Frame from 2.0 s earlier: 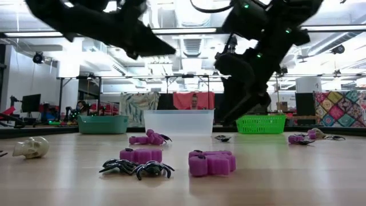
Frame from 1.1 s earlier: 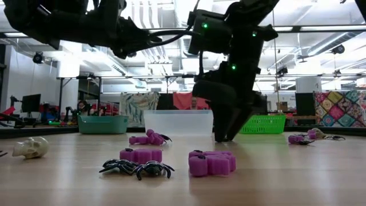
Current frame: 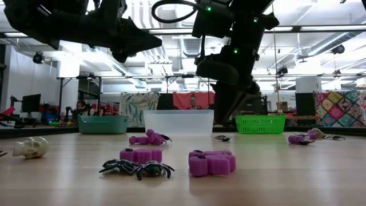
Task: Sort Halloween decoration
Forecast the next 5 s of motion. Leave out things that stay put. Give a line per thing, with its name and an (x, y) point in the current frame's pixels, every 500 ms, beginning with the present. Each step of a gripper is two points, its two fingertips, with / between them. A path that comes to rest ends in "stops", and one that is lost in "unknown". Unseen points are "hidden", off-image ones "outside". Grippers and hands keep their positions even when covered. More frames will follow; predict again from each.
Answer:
black plastic spider: (224, 139) (224, 139) (224, 139) (224, 139) (224, 139) (224, 139) (224, 139) (224, 139) (224, 139) (221, 131) (220, 100)
robot's left gripper: (161, 43)/(161, 43) (161, 46)/(161, 46) (162, 44)/(162, 44) (197, 69)/(197, 69) (216, 99)/(216, 99) (198, 76)/(198, 76) (195, 77)/(195, 77) (195, 77)/(195, 77) (195, 70)/(195, 70) (181, 27)/(181, 27) (174, 29)/(174, 29)
robot's right gripper: (220, 122)/(221, 122) (218, 118)/(218, 118) (232, 124)/(231, 124) (239, 124)/(238, 124) (230, 115)/(228, 114) (224, 133)/(222, 128) (221, 144)/(225, 142) (221, 148)/(223, 145) (220, 143)/(222, 141) (217, 136)/(219, 135) (212, 98)/(216, 100)

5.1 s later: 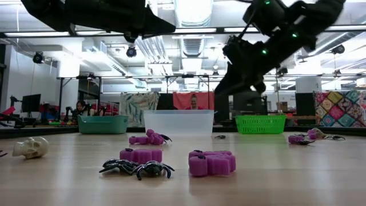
black plastic spider: (220, 93) (253, 109) hidden hidden hidden hidden hidden hidden hidden hidden hidden
robot's left gripper: (174, 29)/(174, 29) (175, 30)/(175, 30) (174, 38)/(174, 38) (167, 62)/(167, 62) (122, 96)/(122, 96) (50, 88)/(50, 88) outside outside outside outside (84, 91)/(84, 91)
robot's right gripper: (217, 94)/(220, 96) (256, 106)/(261, 105) (252, 105)/(261, 105) (235, 84)/(243, 87) (225, 74)/(232, 77) (225, 74)/(232, 76) (222, 70)/(229, 73) stops

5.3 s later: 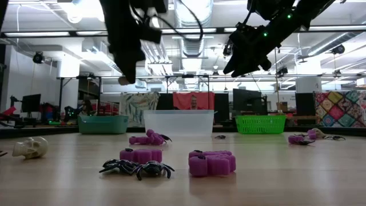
purple foam shape: (135, 140) (135, 140) (135, 140) (135, 140) (135, 140) (135, 140) (135, 140) (135, 140) (135, 122) (135, 104) hidden
robot's left gripper: (132, 81)/(132, 81) (116, 113)/(116, 113) (114, 116)/(115, 116) (133, 97)/(136, 97) (140, 93)/(139, 93) (140, 108)/(137, 108) (136, 139)/(134, 143) (134, 142)/(134, 143) (133, 141)/(133, 141) (137, 104)/(137, 104) (167, 68)/(167, 68)
robot's right gripper: (224, 73)/(231, 76) (223, 72)/(230, 76) (223, 71)/(230, 75) (226, 66)/(231, 74) (232, 59)/(234, 69) (232, 60)/(233, 69) (233, 64)/(235, 73) (232, 64)/(235, 72) (232, 69)/(234, 77) stops

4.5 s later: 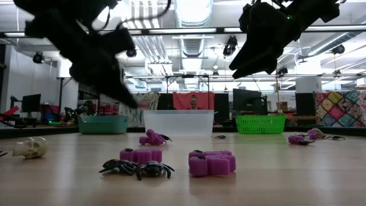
robot's left gripper: (137, 104)/(137, 104) (167, 68)/(167, 68) (176, 94)/(176, 94) (173, 108)/(174, 109) (167, 97)/(169, 98) (170, 67)/(172, 65) (173, 52)/(174, 49) (174, 51)/(174, 48) (174, 51)/(174, 49) stops
robot's right gripper: (230, 70)/(233, 77) (231, 70)/(232, 77) (231, 71)/(232, 77) (231, 71)/(233, 77) (230, 70)/(232, 77) (231, 76)/(234, 79) (238, 94)/(241, 95) (230, 80)/(234, 84) (229, 84)/(234, 88) (216, 121)/(223, 119) (217, 131)/(225, 128)

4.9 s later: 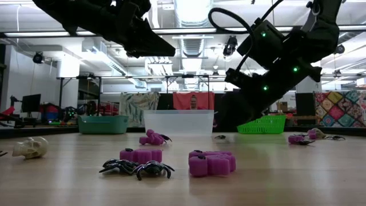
black plastic spider: (220, 137) (219, 137) (211, 138) (211, 138) (211, 138) (210, 138) (206, 138) (209, 138) (217, 139) stops
robot's left gripper: (173, 54)/(173, 52) (173, 53)/(174, 51) (178, 71)/(178, 69) (197, 98)/(199, 98) (207, 121)/(209, 122) (199, 122)/(200, 123) (196, 105)/(198, 106) (189, 113)/(190, 114) (189, 113)/(190, 114) (196, 107)/(197, 108) (200, 115)/(201, 116)
robot's right gripper: (217, 130)/(224, 127) (216, 142)/(221, 139) (219, 125)/(220, 124) (240, 126)/(238, 123) (233, 122)/(232, 120) (213, 133)/(215, 129) (207, 150)/(209, 147) (207, 145)/(209, 143) (223, 119)/(221, 120) (229, 128)/(228, 127) (224, 140)/(223, 137)

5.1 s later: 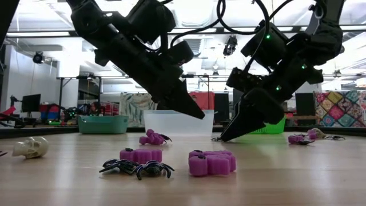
robot's left gripper: (200, 116)/(201, 117) (202, 126)/(204, 127) (210, 114)/(212, 116) (213, 110)/(213, 110) (215, 124)/(215, 124) (212, 137)/(212, 137) (211, 138)/(211, 138) (211, 129)/(212, 129) (212, 139)/(212, 139) stops
robot's right gripper: (222, 140)/(221, 138) (220, 137)/(220, 136) (229, 127)/(227, 127) (230, 126)/(229, 126) (230, 127)/(230, 127) (227, 124)/(227, 124) (226, 148)/(226, 148) (228, 133)/(228, 133) (226, 131)/(226, 131) (224, 131)/(224, 130) (228, 157)/(227, 153)

